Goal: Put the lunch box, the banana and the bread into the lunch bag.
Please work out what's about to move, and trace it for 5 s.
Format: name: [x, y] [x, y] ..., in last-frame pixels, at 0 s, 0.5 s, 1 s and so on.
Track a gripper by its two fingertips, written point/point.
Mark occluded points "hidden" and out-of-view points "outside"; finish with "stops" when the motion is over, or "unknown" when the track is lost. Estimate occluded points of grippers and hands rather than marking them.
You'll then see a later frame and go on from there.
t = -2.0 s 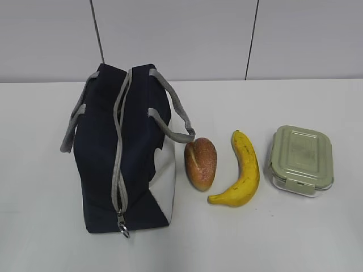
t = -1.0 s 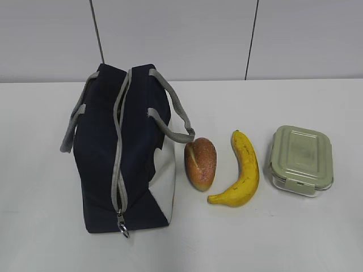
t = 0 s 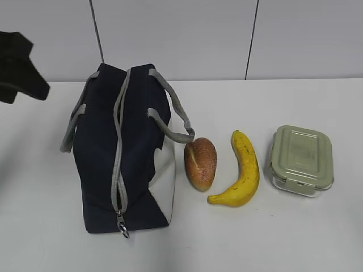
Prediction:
robot's left gripper: [16, 98]/[42, 94] [73, 90]/[102, 85] [91, 105]/[102, 103] [99, 104]/[99, 104] stops
robot's right gripper: outside outside outside outside outside outside outside [338, 159]/[359, 166] [333, 147]/[349, 158] [328, 162]/[344, 172] [318, 160]/[342, 177]

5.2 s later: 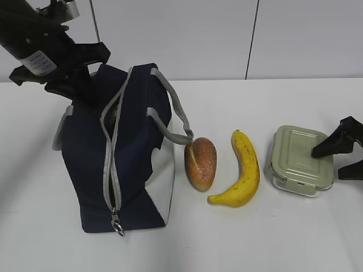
navy lunch bag: [121, 150] [121, 150] [121, 150] [125, 148] [135, 143] [141, 142] [144, 143] [142, 144] [136, 144] [133, 144] [133, 144]
green-lidded lunch box: [301, 160] [301, 160] [291, 155] [280, 129] [253, 67] [208, 57] [189, 92] [180, 110] [156, 127] [142, 139] [139, 144]
brown bread roll: [200, 164] [200, 164] [200, 164] [200, 164] [202, 164] [204, 164] [208, 165] [212, 165] [216, 165] stops
robot's left gripper: [99, 105]/[99, 105] [99, 105]/[99, 105] [99, 105]/[99, 105] [102, 105]/[102, 105] [125, 94]/[125, 94] [129, 91]/[129, 91] stops
robot's right gripper: [315, 161]/[339, 179] [302, 161]/[321, 179] [301, 162]/[313, 175] [293, 134]/[299, 148] [268, 62]/[273, 79] [200, 51]/[207, 69] [205, 94]/[217, 105] [183, 123]/[197, 133] [145, 121]/[160, 133] [145, 143]/[159, 154] [142, 144]/[156, 156]

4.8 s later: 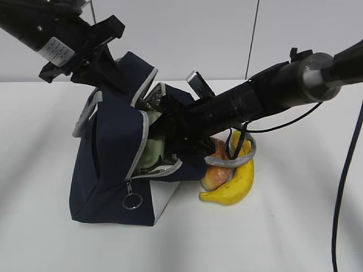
navy lunch bag: [133, 144] [133, 144] [129, 147] [126, 147] [123, 147] stops
green-lidded lunch box: [141, 142] [137, 146] [133, 154] [130, 155] [127, 157] stops
yellow banana: [237, 173] [237, 173] [237, 173] [237, 173] [237, 173] [237, 173] [237, 173] [238, 175] [241, 173] [256, 131] [182, 86]
robot's left gripper: [129, 90]/[129, 90] [129, 91]/[129, 91] [127, 96]/[127, 96] [116, 105]/[116, 105] [114, 106]/[114, 106] stops
robot's right gripper: [143, 144]/[157, 155] [139, 144]/[156, 158] [130, 145]/[146, 161] [167, 118]/[190, 125] [241, 151]/[269, 150] [231, 170]/[257, 169] [236, 153]/[261, 150] [235, 164]/[259, 162] [235, 167]/[250, 166] [252, 121]/[266, 119] [176, 78]/[190, 83]

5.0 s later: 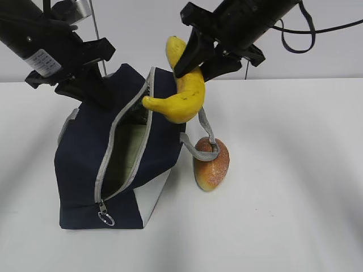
yellow banana: [182, 86] [144, 136] [144, 136] [132, 149] stops
brown bread roll: [211, 163] [216, 163] [223, 163] [224, 163] [225, 163] [225, 163] [225, 163] [225, 163] [226, 163] stops
robot's right gripper: [176, 78]/[190, 83] [143, 130]/[157, 135] [137, 120]/[152, 125] [125, 125]/[154, 136] [174, 92]/[202, 91] [211, 142]/[241, 139] [222, 182]/[252, 178] [227, 171]/[262, 173] [215, 156]/[248, 159] [211, 155]/[242, 159] [217, 160]/[247, 164]

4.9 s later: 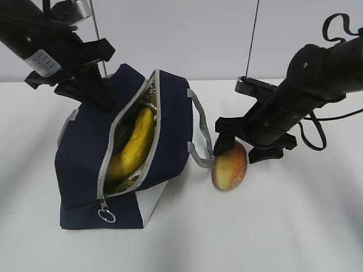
brown bread roll: [229, 163] [228, 163] [229, 163] [233, 160] [236, 157] [239, 153] [242, 150] [245, 150] [248, 158] [246, 160] [252, 162]
robot's right gripper: [217, 158]/[247, 162] [215, 162]/[244, 166] [221, 161]/[239, 163] [222, 155]/[243, 155] [220, 155]/[246, 154] [218, 148]/[246, 146] [228, 145]/[256, 144] [229, 147]/[256, 145] [233, 155]/[260, 151] [230, 156]/[257, 153] [236, 162]/[263, 160]

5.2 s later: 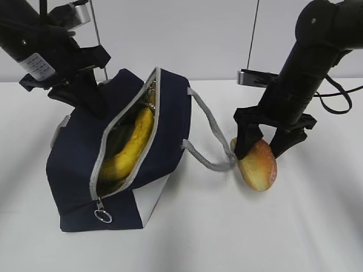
navy lunch bag: [118, 150] [114, 151] [113, 151] [114, 151] [115, 152] [118, 151] [122, 147] [122, 147] [122, 147] [122, 147] [126, 145]
green-lidded lunch box: [119, 160] [115, 161] [115, 161] [116, 161] [117, 162] [119, 162] [123, 161] [124, 161] [124, 161] [124, 161] [127, 159]
yellow banana: [129, 148] [124, 150] [123, 151] [123, 152] [123, 154] [126, 154] [129, 151] [130, 150] [130, 150] [130, 150] [133, 148]
brown bread roll: [255, 163] [259, 150] [195, 83] [163, 92] [141, 118] [130, 132] [143, 132] [146, 130] [146, 130] [146, 130] [150, 129]
robot's left gripper: [106, 115]/[106, 115] [102, 117]/[102, 117] [102, 117]/[103, 117] [103, 117]/[103, 117] [104, 116]/[104, 116] [106, 114]/[106, 114] [106, 106]/[106, 106] stops
robot's right gripper: [242, 160]/[269, 158] [253, 151]/[281, 152] [180, 64]/[198, 85] [130, 88]/[151, 106] [126, 124]/[150, 138] [112, 117]/[141, 133] [127, 108]/[157, 116] [156, 91]/[185, 92] [176, 89]/[205, 87] [179, 134]/[208, 133] [184, 134]/[185, 134]

